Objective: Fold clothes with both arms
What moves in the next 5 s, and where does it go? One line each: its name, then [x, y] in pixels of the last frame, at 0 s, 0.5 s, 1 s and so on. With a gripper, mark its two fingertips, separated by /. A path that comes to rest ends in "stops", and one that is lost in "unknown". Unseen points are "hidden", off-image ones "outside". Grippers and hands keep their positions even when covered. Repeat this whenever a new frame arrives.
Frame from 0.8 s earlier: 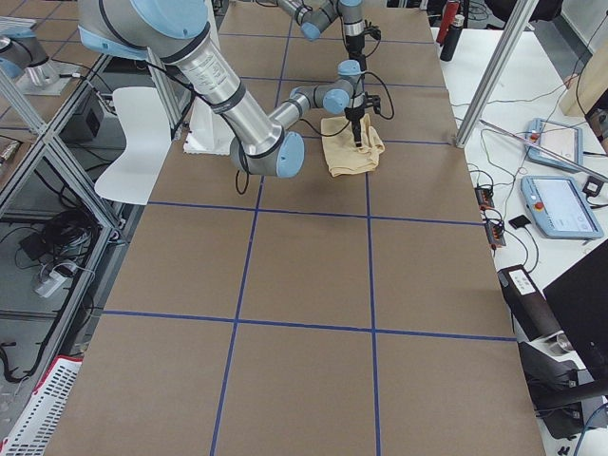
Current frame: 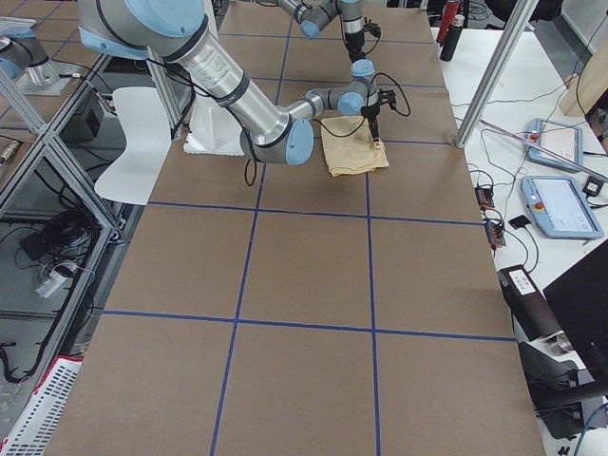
robot's left gripper: [356, 71]/[362, 78] [356, 70]/[362, 77] [356, 70]/[362, 77] [356, 70]/[362, 77] [356, 70]/[362, 77] [356, 70]/[362, 76] [358, 69]/[364, 75] [360, 59]/[364, 64] [367, 31]/[367, 38] outside/[372, 8] outside
robot's right gripper: [373, 127]/[376, 141] [376, 113]/[380, 128] [368, 125]/[371, 139] [371, 130]/[375, 144] [376, 130]/[380, 144] [381, 130]/[386, 143] [382, 129]/[388, 143] [390, 121]/[396, 135] [400, 135]/[406, 150] [402, 187]/[414, 208] [391, 234]/[405, 261]

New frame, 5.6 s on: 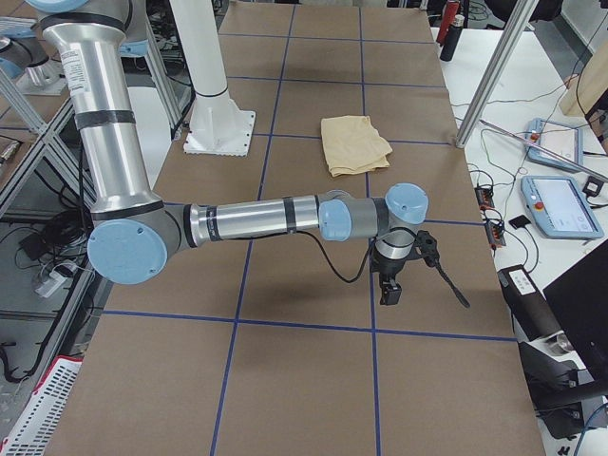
robot's right gripper: [374, 272]/[383, 301] [367, 274]/[376, 304] [357, 275]/[364, 305] [350, 275]/[357, 305] [345, 279]/[351, 310] [329, 287]/[329, 319] [327, 289]/[324, 322] [331, 284]/[329, 317] stops

